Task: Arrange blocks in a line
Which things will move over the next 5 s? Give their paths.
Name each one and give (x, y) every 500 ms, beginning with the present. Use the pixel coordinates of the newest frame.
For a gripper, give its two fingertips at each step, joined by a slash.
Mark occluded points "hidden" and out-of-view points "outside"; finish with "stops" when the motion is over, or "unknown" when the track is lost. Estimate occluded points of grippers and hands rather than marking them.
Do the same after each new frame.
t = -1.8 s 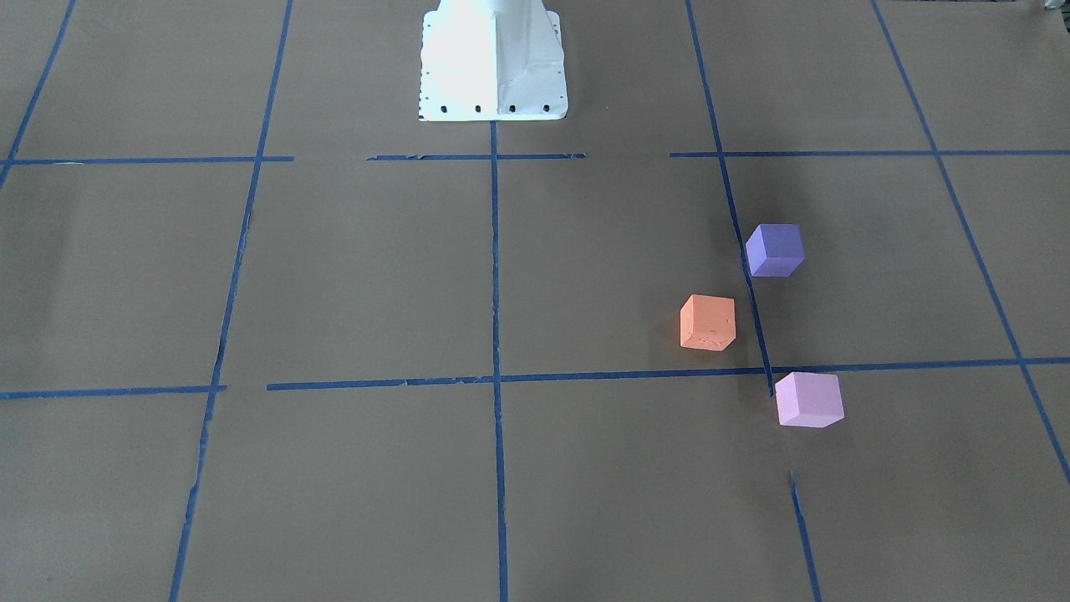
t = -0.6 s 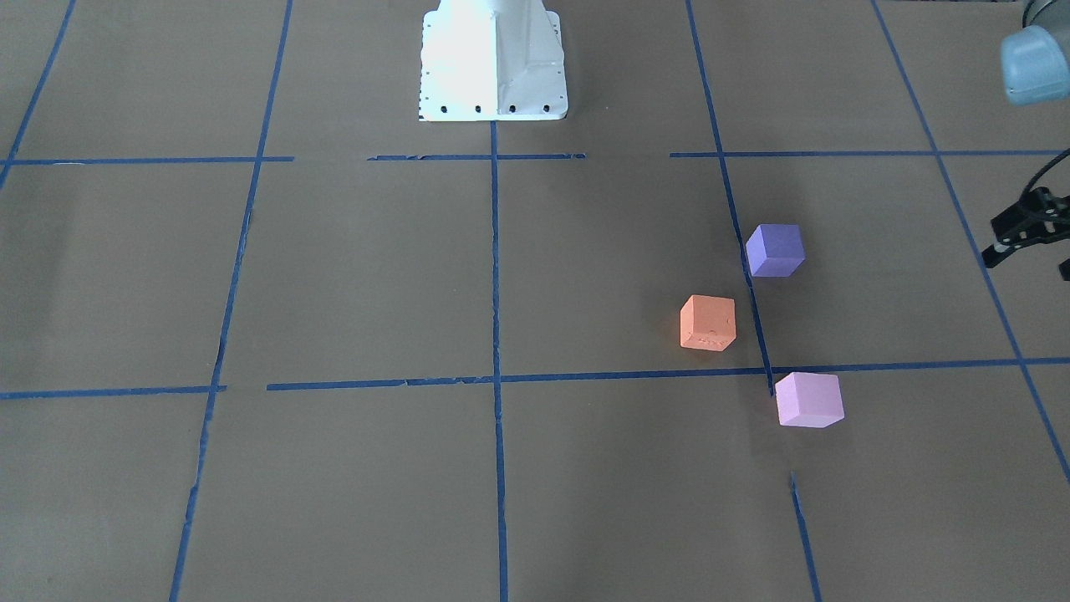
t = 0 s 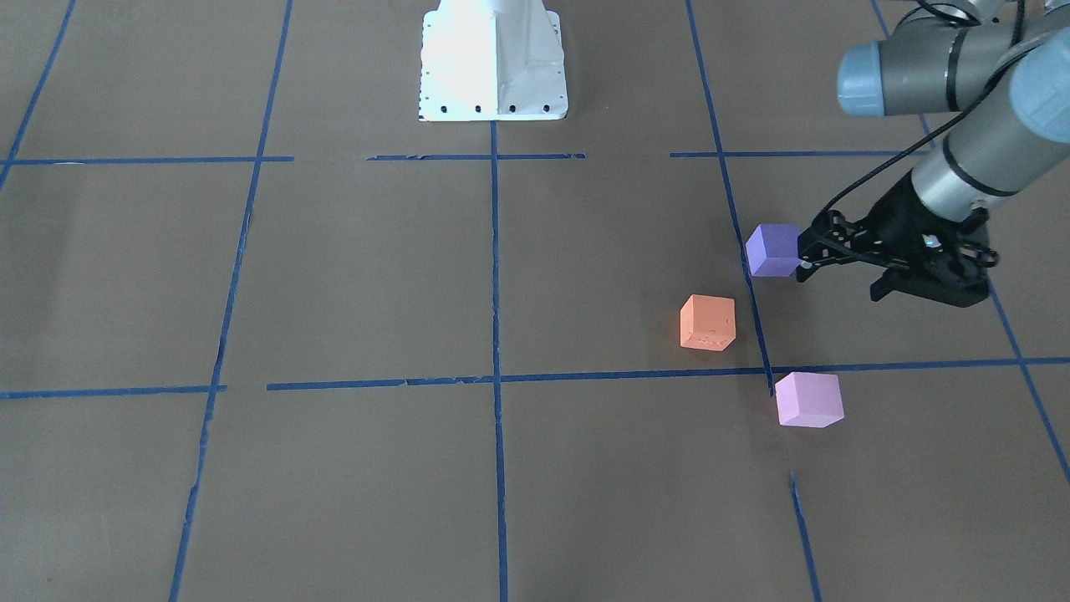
orange cube: (707, 323) (707, 323) (707, 323) (707, 323) (707, 323) (707, 323) (708, 324) (709, 326) (758, 313) (811, 298) (840, 294)
robot's left gripper: (868, 295)/(800, 277) (779, 300)/(718, 284) (755, 307)/(697, 295) (737, 309)/(681, 300) (738, 316)/(681, 307) (736, 322)/(681, 314) (733, 326)/(678, 318) (721, 328)/(685, 323) (768, 313)/(731, 309) (840, 292)/(799, 286) (858, 290)/(821, 287)

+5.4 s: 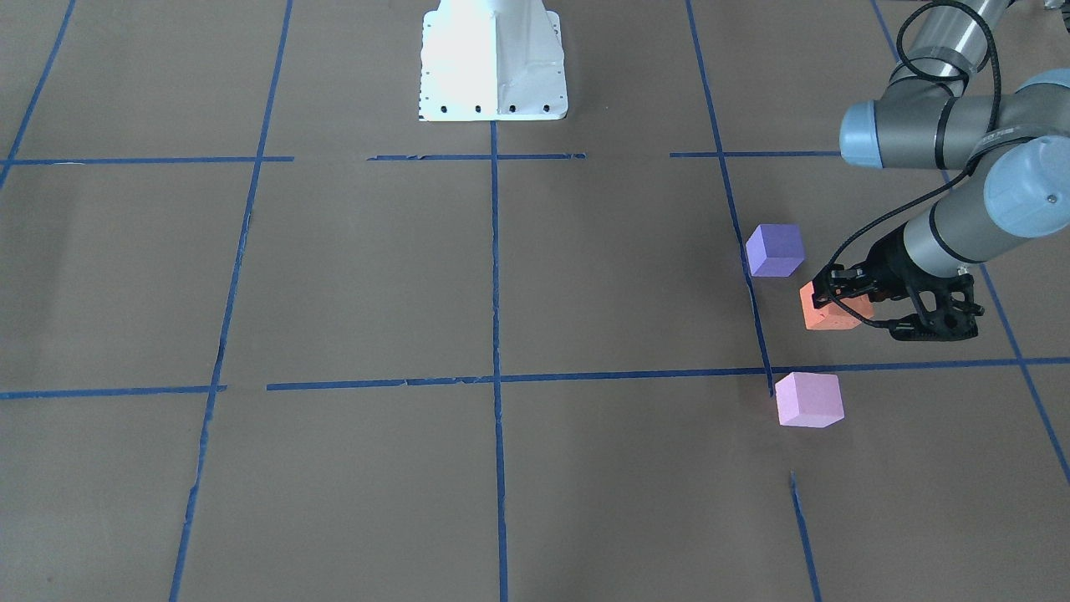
orange cube: (831, 304) (815, 309) (804, 313) (802, 314) (797, 313) stops
robot's left gripper: (849, 303)/(814, 302) (828, 314)/(795, 313) (817, 314)/(785, 312) (815, 316)/(783, 314) (810, 316)/(779, 314) (805, 314)/(773, 312) (819, 312)/(766, 309) (821, 308)/(766, 303) (873, 303)/(813, 295) (1049, 299)/(979, 280) outside

